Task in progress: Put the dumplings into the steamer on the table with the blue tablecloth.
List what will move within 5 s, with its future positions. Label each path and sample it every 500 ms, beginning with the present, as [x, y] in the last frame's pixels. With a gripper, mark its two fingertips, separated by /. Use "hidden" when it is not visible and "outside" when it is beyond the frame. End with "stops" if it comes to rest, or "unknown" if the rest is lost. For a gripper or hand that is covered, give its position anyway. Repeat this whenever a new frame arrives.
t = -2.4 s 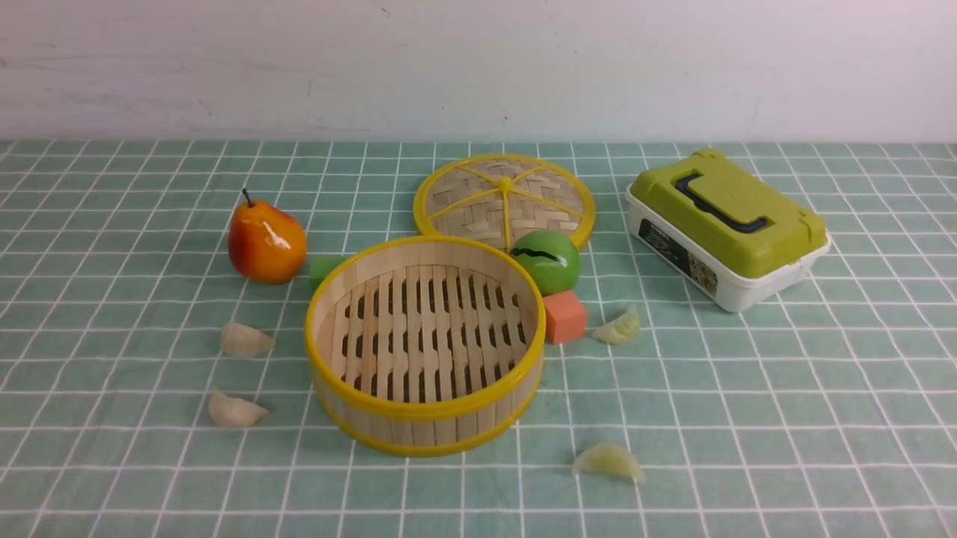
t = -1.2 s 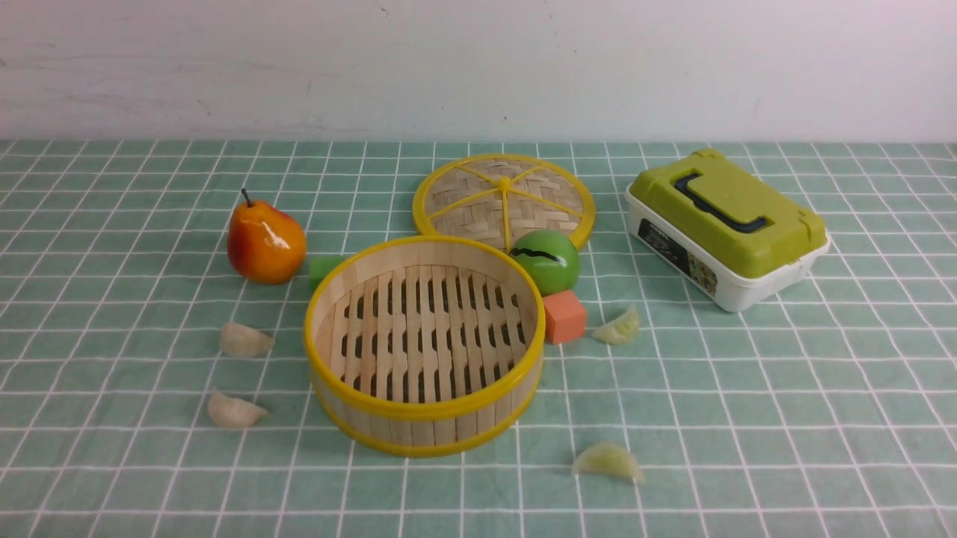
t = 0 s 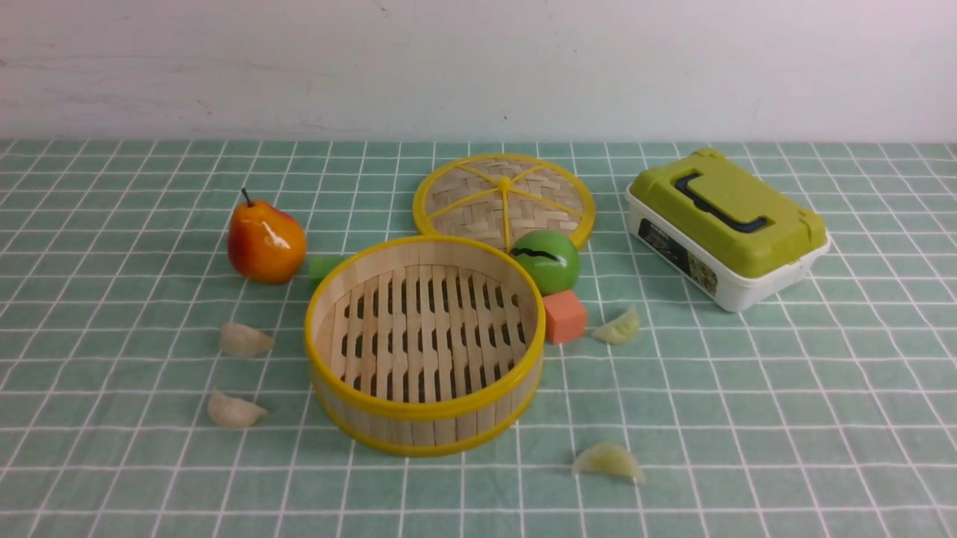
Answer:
white dumpling: [245, 341] [245, 341] [245, 341] [284, 335] [348, 325] [399, 317] stops
white dumpling: [235, 409] [235, 409] [235, 409] [235, 409] [235, 409] [235, 409] [235, 409] [235, 411] [235, 412] [345, 229] [453, 312]
robot's left gripper: outside [153, 309]/[166, 305] [205, 341]/[267, 327] [225, 337]/[247, 332] [281, 205]/[303, 201] [394, 304]/[413, 307] [224, 205]/[283, 209] [174, 406]/[222, 383] [206, 421]/[247, 404] [346, 219]/[370, 215] [446, 303]/[473, 306]
robot's right gripper: outside [905, 527]/[908, 526] [890, 510]/[893, 510] [879, 506]/[884, 506] [875, 506]/[881, 505] [872, 510]/[878, 509] [864, 508]/[870, 507] [860, 505]/[867, 505] [853, 506]/[860, 505] stops

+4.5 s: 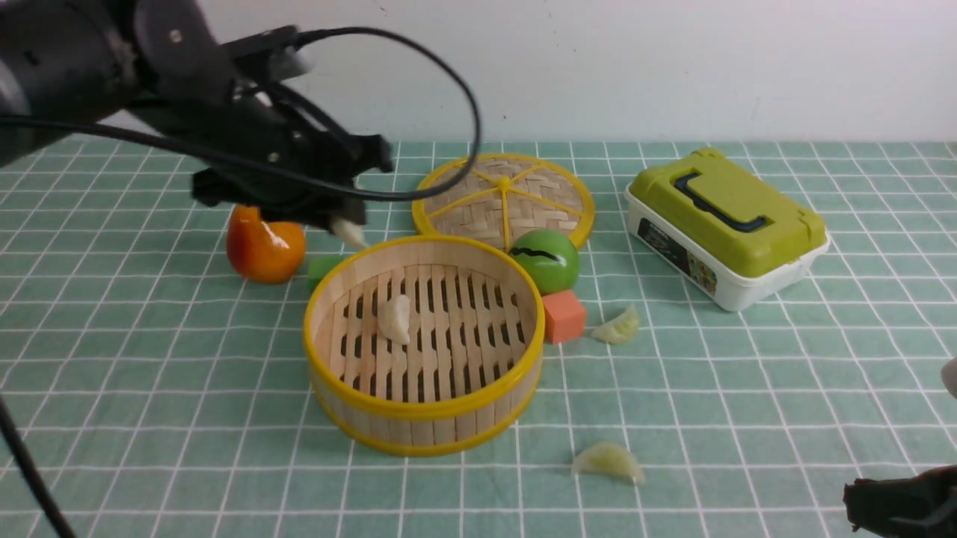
white dumpling: [345, 229] [453, 312] [462, 309] [462, 309] [462, 309] [462, 309] [462, 309] hidden hidden hidden [462, 309]
pale green dumpling: [607, 462] [607, 462] [607, 462] [607, 462] [604, 463] [616, 489] [622, 477] [410, 368] [406, 371] stops
pale green dumpling: [618, 327] [618, 327] [618, 327] hidden hidden hidden hidden [618, 327] [618, 327] [618, 327] [590, 331]
robot's left gripper: [346, 219]/[370, 215] [446, 303]/[473, 306] [398, 148]/[447, 153] [175, 259]/[182, 261] outside outside outside outside outside outside outside
robot's right gripper: [853, 504]/[860, 502] [853, 509]/[860, 508] [822, 497]/[840, 495] [615, 436]/[641, 408] [574, 448]/[585, 426] [589, 472]/[601, 457] [593, 475]/[609, 462] [392, 348]/[412, 343] [389, 309]/[436, 306] [598, 304]/[646, 307] [605, 333]/[635, 335]

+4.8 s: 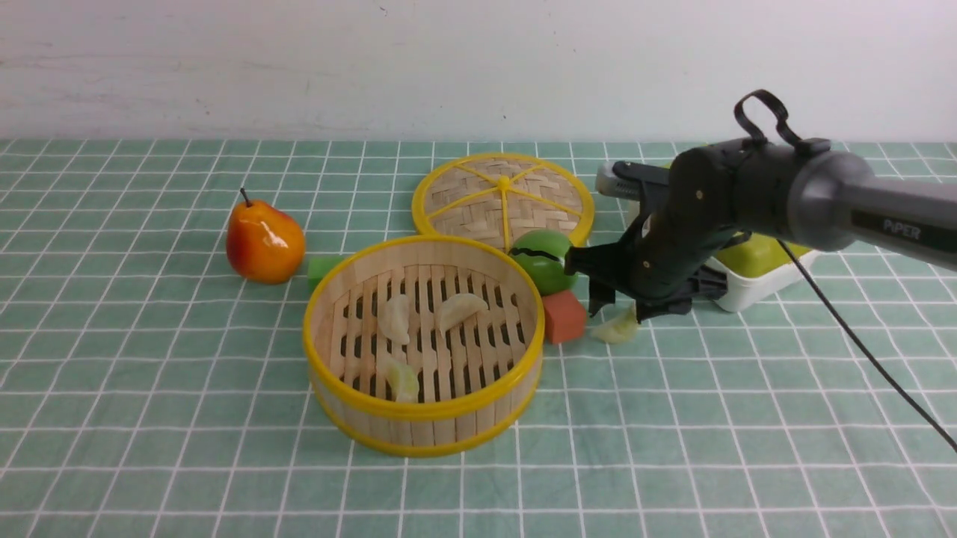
pale green dumpling: [618, 327] [549, 337] [480, 346] [463, 354] [459, 360] stops
robot's right gripper: [592, 308]/[635, 315] [620, 340]/[640, 337] [480, 319]/[500, 314] [447, 331]/[493, 327] [756, 5]/[759, 4] [914, 389]/[915, 388] outside outside outside stops

